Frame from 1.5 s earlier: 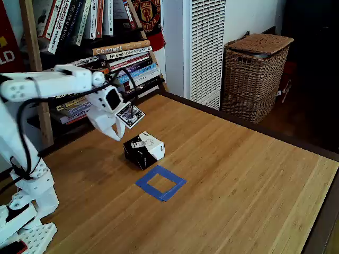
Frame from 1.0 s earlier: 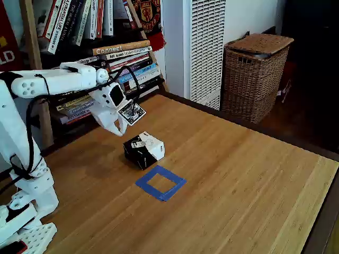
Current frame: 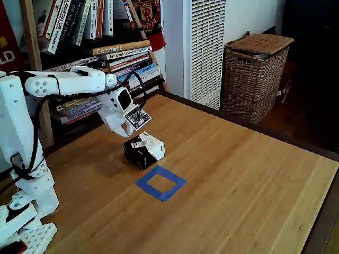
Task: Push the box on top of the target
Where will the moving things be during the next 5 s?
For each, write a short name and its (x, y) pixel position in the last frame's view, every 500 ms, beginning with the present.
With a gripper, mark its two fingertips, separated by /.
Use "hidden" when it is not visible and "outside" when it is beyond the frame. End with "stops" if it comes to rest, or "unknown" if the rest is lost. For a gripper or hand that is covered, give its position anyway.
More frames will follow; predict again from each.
black and white box: (144, 151) (146, 152) (147, 153) (150, 156) (154, 160) (156, 162) (158, 165) (160, 167) (162, 170) (164, 173) (165, 174)
gripper: (131, 135)/(131, 135) (134, 137)/(134, 137) (140, 140)/(140, 140) (144, 143)/(144, 143) (145, 153)/(145, 153) (145, 156)/(145, 156) (147, 156)/(147, 156) (151, 162)/(151, 162) (148, 164)/(148, 164) (149, 166)/(149, 166) (149, 168)/(149, 168)

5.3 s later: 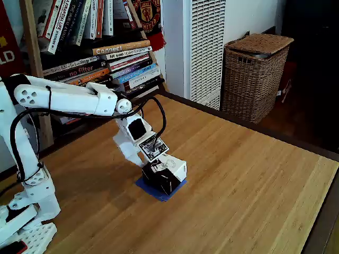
gripper: (149, 166)/(149, 166) (154, 161)/(154, 161) (157, 159)/(157, 159) (158, 158)/(158, 158) (157, 144)/(157, 144) (151, 105)/(151, 105) (127, 109)/(127, 109) (118, 121)/(118, 121) (114, 135)/(114, 135) (115, 144)/(115, 144) (117, 161)/(117, 161)

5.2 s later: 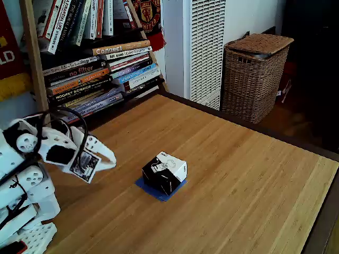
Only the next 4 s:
gripper: (117, 165)/(117, 165) (119, 169)/(119, 169) (119, 172)/(119, 172) (111, 182)/(111, 182) (108, 183)/(108, 183) stops

